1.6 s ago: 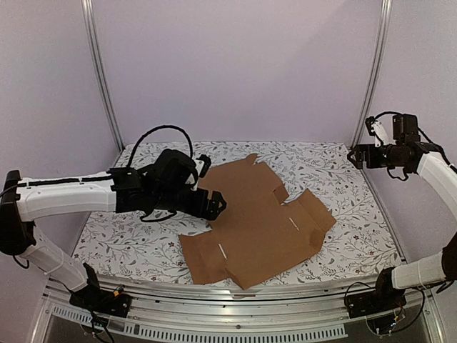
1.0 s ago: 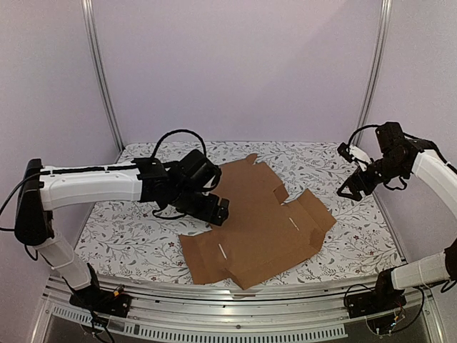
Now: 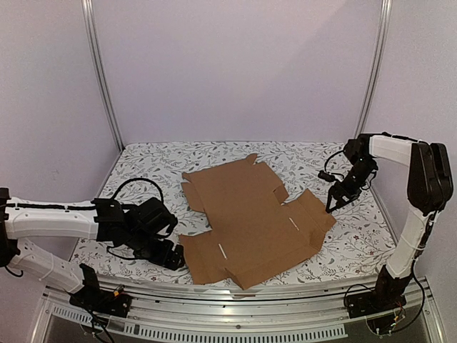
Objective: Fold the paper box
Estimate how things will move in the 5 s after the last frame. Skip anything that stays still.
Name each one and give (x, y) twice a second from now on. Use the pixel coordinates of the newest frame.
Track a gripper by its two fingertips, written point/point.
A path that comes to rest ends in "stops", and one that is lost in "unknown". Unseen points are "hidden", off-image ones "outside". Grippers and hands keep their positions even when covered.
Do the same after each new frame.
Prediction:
brown cardboard box: (253, 222) (266, 208) (259, 205) (222, 218) (206, 224) (206, 224) (218, 215) (237, 202) (243, 196) (243, 196) (241, 203)
robot's left gripper: (159, 258)/(184, 265) (181, 266)/(204, 277) (177, 220)/(202, 232) (162, 188)/(189, 189) (160, 186)/(184, 185) (145, 194)/(169, 191) (135, 191)/(159, 187) (138, 201)/(162, 198) (155, 190)/(180, 187) (161, 181)/(181, 176) (147, 179)/(168, 174)
robot's right gripper: (328, 211)/(338, 207) (326, 207)/(326, 207) (310, 166)/(312, 161) (304, 159)/(313, 145) (299, 214)/(316, 210) (282, 213)/(290, 212) (281, 217)/(282, 217) (302, 168)/(303, 166) (308, 185)/(320, 184) (287, 198)/(296, 190) (229, 204)/(237, 192)

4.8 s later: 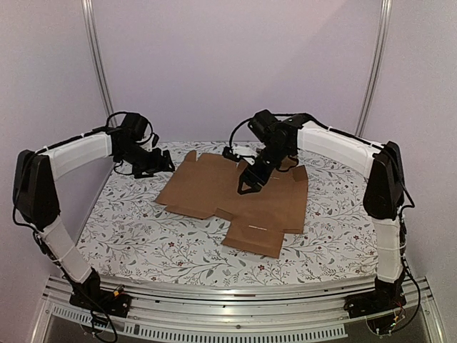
brown cardboard box: (243, 196) (238, 218) (234, 241) (233, 246) (233, 246) (235, 242) (248, 238) (256, 232) (258, 230) stops
robot's left gripper: (155, 176)/(175, 170) (141, 180)/(162, 175) (141, 178)/(163, 174) (178, 183)/(199, 185) (208, 184)/(218, 186) (212, 189)/(212, 189) (206, 178)/(206, 178) (213, 177)/(213, 177) (213, 175)/(213, 175) (211, 174)/(211, 174) (208, 174)/(208, 174)
robot's right gripper: (240, 192)/(248, 180) (229, 219)/(231, 214) (261, 255)/(261, 255) (299, 226)/(291, 211) (324, 216)/(325, 202) (313, 203)/(317, 195) (296, 163)/(302, 155) (292, 175)/(296, 168) (293, 168)/(297, 160) (292, 160)/(296, 151) (291, 159)/(293, 155)

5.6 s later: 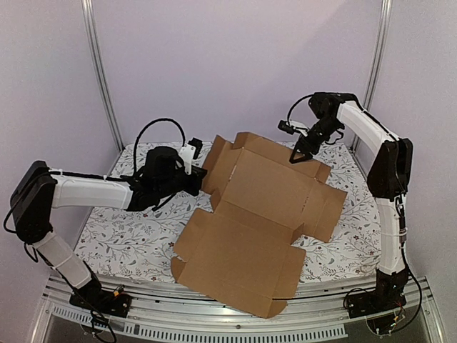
brown cardboard box: (255, 224) (254, 226) (252, 231) (256, 236) (259, 244) (262, 245) (264, 245) (263, 244) (262, 243) (256, 245) (250, 246)
robot's left gripper: (206, 172)/(206, 172) (206, 174)/(207, 174) (175, 185)/(191, 191) (155, 205)/(171, 207) (178, 205)/(191, 209) (193, 203)/(205, 209) (205, 207)/(218, 216) (218, 201)/(230, 208) (220, 200)/(225, 202) (216, 195)/(232, 204) (190, 199)/(207, 210)
robot's right gripper: (292, 161)/(295, 156) (292, 164)/(293, 164) (279, 165)/(279, 165) (270, 173)/(270, 173) (270, 176)/(270, 175) (272, 179)/(272, 177) (272, 179)/(272, 179) (274, 180)/(274, 179) (277, 182)/(277, 180) (273, 184)/(273, 181) (267, 185)/(267, 184)

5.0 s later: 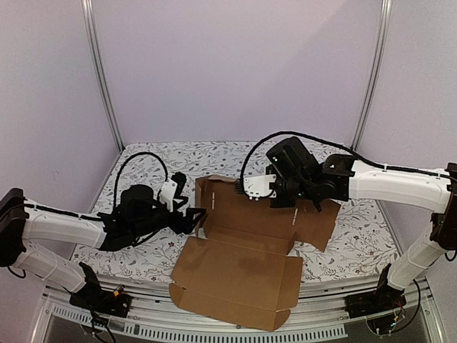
brown cardboard box: (249, 247) (244, 230) (234, 239) (235, 229) (248, 206) (259, 218) (263, 228) (264, 235) (269, 242) (265, 228) (258, 219)
robot's left gripper: (188, 200)/(205, 211) (171, 196)/(188, 206) (128, 197)/(147, 198) (140, 192)/(157, 191) (167, 181)/(182, 182) (164, 178)/(179, 180) (193, 184)/(205, 190) (205, 187)/(216, 195) (206, 205)/(218, 214) (205, 199)/(218, 210) (209, 188)/(221, 197)
robot's right gripper: (265, 186)/(265, 185) (250, 166)/(250, 166) (247, 181)/(246, 181) (251, 162)/(251, 162) (256, 161)/(256, 160) (262, 154)/(262, 153) (270, 168)/(269, 168) (272, 170)/(272, 170) (275, 175)/(275, 175) (266, 161)/(266, 161) (263, 160)/(263, 160)

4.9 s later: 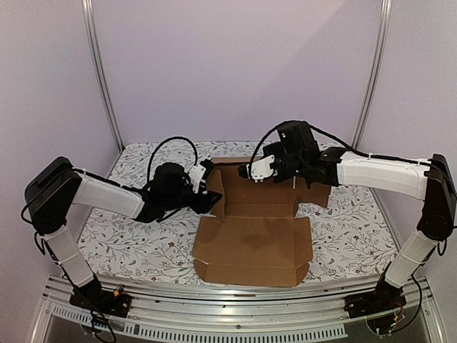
brown cardboard box: (258, 218) (253, 223) (253, 224) (253, 225) (249, 230) (247, 232) (246, 232) (245, 238) (244, 241) (241, 244) (240, 245)
robot's left gripper: (209, 188)/(221, 197) (202, 192)/(213, 200) (215, 190)/(225, 198) (212, 191)/(220, 197) (214, 189)/(223, 195) (212, 195)/(220, 199) (213, 194)/(220, 197) (215, 182)/(224, 187) (216, 187)/(224, 192) (212, 194)/(218, 199) (208, 196)/(212, 198)
robot's right gripper: (263, 159)/(263, 158) (267, 171)/(267, 170) (269, 169)/(268, 169) (271, 174)/(271, 174) (271, 174)/(270, 174) (266, 177)/(266, 177) (267, 179)/(267, 179) (264, 183)/(263, 183) (264, 185)/(264, 185) (262, 186)/(262, 186) (259, 184)/(259, 184)

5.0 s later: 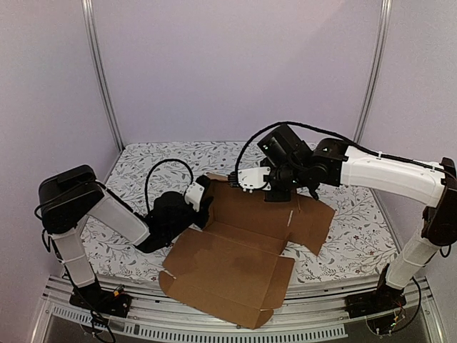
brown cardboard box: (240, 245) (235, 242) (234, 242) (233, 242) (231, 242) (234, 248) (236, 252) stops
robot's left gripper: (209, 196)/(212, 199) (205, 192)/(206, 192) (202, 197)/(213, 204) (200, 207)/(206, 211) (203, 207)/(204, 207) (195, 205)/(206, 212) (193, 207)/(208, 217) (183, 192)/(201, 206) (204, 150)/(224, 157) (198, 182)/(216, 189) (206, 169)/(224, 182)
robot's right gripper: (260, 185)/(260, 184) (256, 186)/(256, 185) (255, 185)/(255, 184) (254, 184)/(254, 184) (253, 186)/(253, 186) (254, 190)/(254, 188) (257, 198)/(258, 187) (273, 191)/(274, 171) (273, 184)/(280, 167) (269, 200)/(276, 183) (294, 185)/(301, 170)

